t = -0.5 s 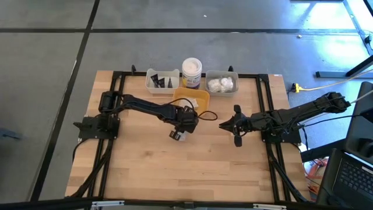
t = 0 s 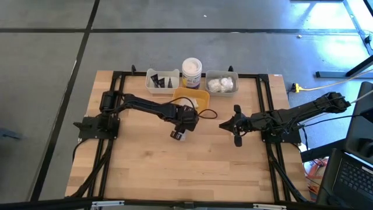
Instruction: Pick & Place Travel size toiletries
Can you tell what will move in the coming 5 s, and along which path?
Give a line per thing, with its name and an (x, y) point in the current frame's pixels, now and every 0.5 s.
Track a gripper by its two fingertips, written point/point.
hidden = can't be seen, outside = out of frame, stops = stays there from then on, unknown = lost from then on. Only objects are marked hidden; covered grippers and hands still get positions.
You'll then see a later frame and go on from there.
small clear toiletry packet: (182, 134) (182, 134) (182, 134) (185, 130) (190, 124) (195, 118) (197, 102) (192, 100) (191, 101) stops
robot's left gripper: (187, 123)/(185, 128) (186, 124)/(184, 129) (185, 126)/(184, 130) (185, 128)/(185, 129) (186, 127)/(186, 127) (192, 119)/(192, 119) (196, 97)/(196, 97) (189, 93)/(189, 93) (188, 94)/(189, 96) (190, 92)/(192, 96) (187, 97)/(188, 99)
robot's right gripper: (219, 127)/(219, 126) (219, 127)/(219, 125) (219, 128)/(219, 127) (219, 128)/(219, 126) (219, 128)/(219, 126) (219, 128)/(219, 126) (219, 128)/(219, 126) (219, 128)/(219, 126) (219, 128)/(219, 126) (219, 123)/(219, 121) (219, 120)/(219, 117)

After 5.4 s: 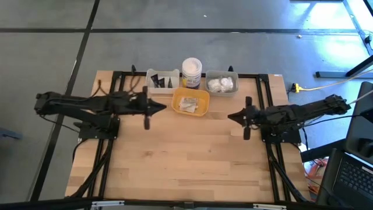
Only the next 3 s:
robot's left gripper: (168, 106)/(168, 106) (152, 113)/(152, 113) (146, 115)/(146, 115) (143, 114)/(143, 114) (143, 110)/(143, 110) stops
robot's right gripper: (227, 117)/(227, 116) (236, 116)/(236, 115) (240, 113)/(240, 113) (238, 114)/(238, 114) (235, 116)/(235, 116) stops

